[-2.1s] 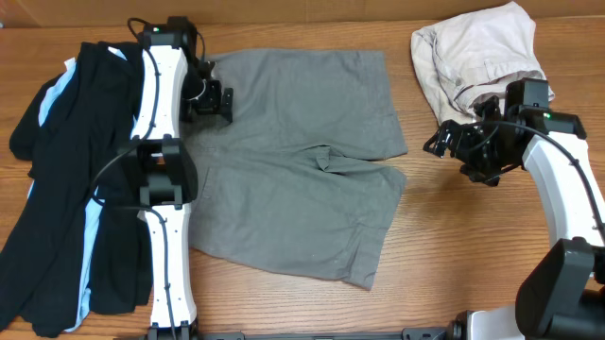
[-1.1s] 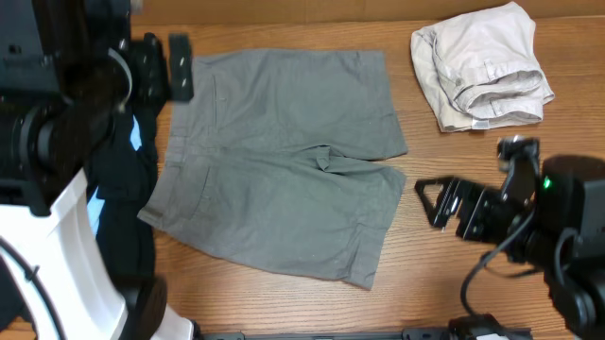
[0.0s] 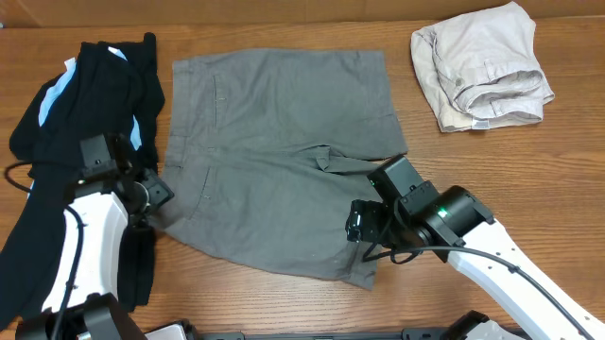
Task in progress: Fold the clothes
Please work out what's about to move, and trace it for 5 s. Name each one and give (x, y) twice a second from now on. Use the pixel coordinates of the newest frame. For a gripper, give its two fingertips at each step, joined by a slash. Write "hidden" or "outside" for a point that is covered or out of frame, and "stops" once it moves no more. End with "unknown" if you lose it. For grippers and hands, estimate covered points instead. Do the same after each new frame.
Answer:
grey shorts: (283, 159) (283, 159) (283, 159) (283, 159) (284, 158) (284, 157) (285, 157) (285, 157) (286, 151) (289, 147) (292, 147)
robot's left gripper: (140, 211)/(163, 193) (153, 223)/(169, 208) (145, 231)/(164, 215) (150, 225)/(160, 216) (158, 204)/(159, 204) (158, 183)/(158, 183) (163, 181)/(163, 180) (165, 182)/(166, 182) (167, 181)/(167, 181) (146, 150)/(146, 150) (141, 164)/(141, 164)
robot's right gripper: (349, 227)/(389, 236) (351, 232)/(389, 240) (349, 230)/(387, 238) (348, 229)/(386, 237) (348, 235)/(382, 243) (334, 272)/(364, 279) (341, 281)/(364, 287) (344, 286)/(344, 286) (361, 265)/(361, 266) (387, 239)/(388, 239) (423, 231)/(424, 231)

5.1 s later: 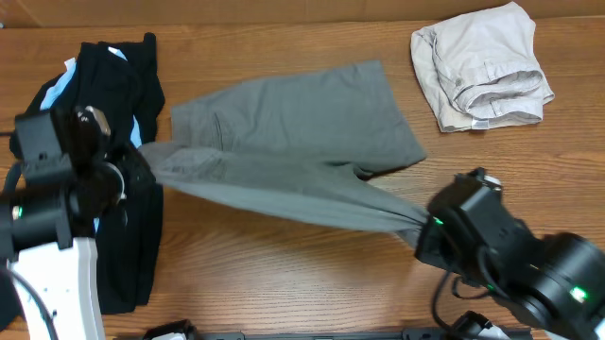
grey shorts: (293, 147) (300, 161) (296, 157) (296, 152) stops
robot's left gripper: (139, 171)/(140, 171) (136, 179)/(136, 179) (155, 150)/(155, 149) (154, 132)/(169, 123) (140, 127)/(180, 105) (139, 159)/(183, 137) (132, 168)/(182, 146) (163, 176)/(207, 160) (170, 175)/(211, 168) (181, 170)/(201, 168) (194, 170)/(195, 170)
robot's right gripper: (432, 233)/(432, 233) (419, 159)/(419, 159) (398, 117)/(398, 117) (379, 97)/(393, 100) (388, 97)/(431, 111) (398, 127)/(445, 144) (382, 150)/(434, 161) (395, 140)/(448, 151) (390, 141)/(443, 151) (388, 138)/(439, 148) (383, 137)/(433, 148)

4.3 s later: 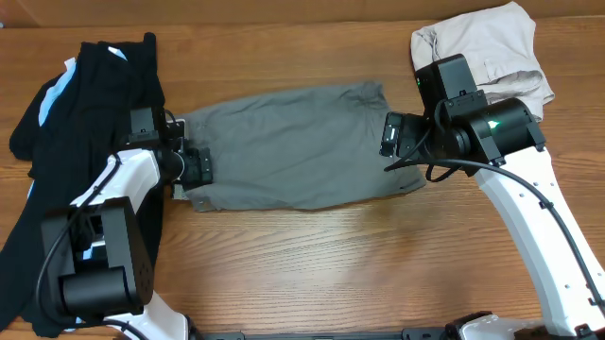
grey shorts: (296, 150) (294, 149) (292, 148) (284, 144) (295, 139) (312, 141) (320, 143) (327, 145) (333, 146) (337, 146) (341, 146)
robot's left gripper: (174, 175)/(210, 169) (194, 165)/(195, 165) (189, 160)/(190, 160) (180, 133)/(181, 133) (213, 99)/(214, 100) (256, 104)/(257, 104) (295, 107)/(296, 108) (306, 112)/(307, 113) (325, 113)/(326, 113) (357, 118)/(358, 118) (362, 133)/(363, 133)
robot's right gripper: (388, 139)/(440, 150) (386, 135)/(437, 146) (382, 132)/(432, 144) (405, 115)/(421, 119) (377, 151)/(377, 151) (374, 170)/(374, 170) (374, 171)/(374, 171) (374, 171)/(374, 171) (374, 171)/(374, 171) (374, 171)/(374, 171) (404, 138)/(404, 138)

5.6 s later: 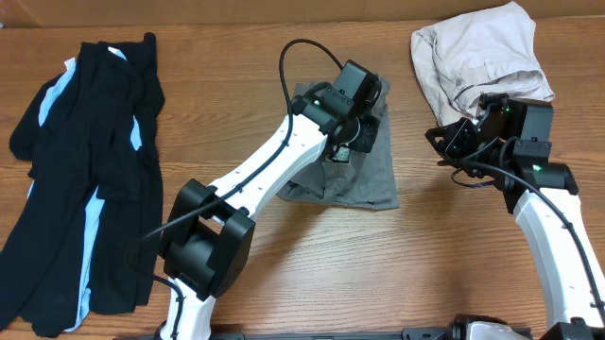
robot's left gripper: (361, 133)/(368, 135) (352, 125)/(394, 138) (267, 77)/(313, 87) (337, 95)/(373, 125) (377, 143)/(407, 175) (379, 150)/(404, 174) (383, 163)/(383, 163) (324, 92)/(324, 92) (295, 90)/(295, 90) (352, 125)/(353, 125) (340, 115)/(377, 144)
robot's right gripper: (428, 134)/(428, 134) (440, 136)/(444, 140) (420, 146)/(442, 162) (454, 148)/(478, 178) (467, 152)/(489, 185) (466, 154)/(489, 186) (465, 155)/(488, 188) (442, 149)/(465, 171) (405, 141)/(423, 155) (430, 132)/(447, 158) (434, 136)/(452, 164)

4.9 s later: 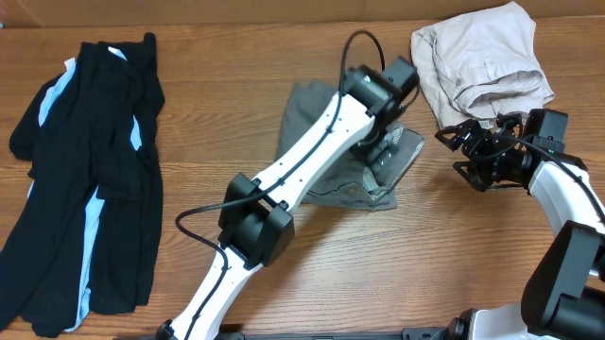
grey shorts: (343, 148) (337, 147) (336, 145) (336, 149) (345, 144) (392, 97) (441, 28) (482, 16) (481, 55) (483, 66) (485, 67)
robot's left gripper: (338, 131)/(373, 160) (264, 6)/(325, 26) (211, 14)/(272, 26) (218, 30)/(275, 42) (222, 35)/(277, 46) (208, 33)/(263, 42) (208, 32)/(263, 42) (211, 46)/(264, 56) (217, 49)/(268, 58) (218, 54)/(268, 63) (218, 54)/(268, 63)
robot's right gripper: (436, 135)/(454, 164) (386, 146)/(416, 165) (362, 150)/(391, 160) (369, 157)/(371, 157) (373, 146)/(375, 146) (409, 76)/(410, 77) (485, 0)/(486, 2) outside (501, 55)/(502, 58) (506, 63)/(536, 98) (525, 27)/(577, 49)

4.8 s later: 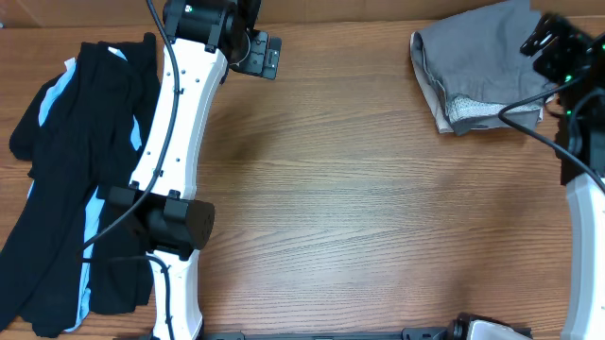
robot's left gripper: (218, 54)/(268, 63) (218, 54)/(268, 63) (218, 54)/(268, 63) (218, 54)/(268, 63) (218, 54)/(268, 63) (218, 54)/(268, 64) (218, 54)/(268, 64) (218, 54)/(268, 64) (218, 54)/(268, 64) (219, 54)/(268, 64) (215, 74)/(267, 86)
robot's right gripper: (550, 14)/(600, 44) (484, 68)/(531, 83) (467, 139)/(513, 152) (462, 128)/(516, 134) (447, 170)/(498, 171) (439, 186)/(488, 185) (444, 189)/(492, 192) stops

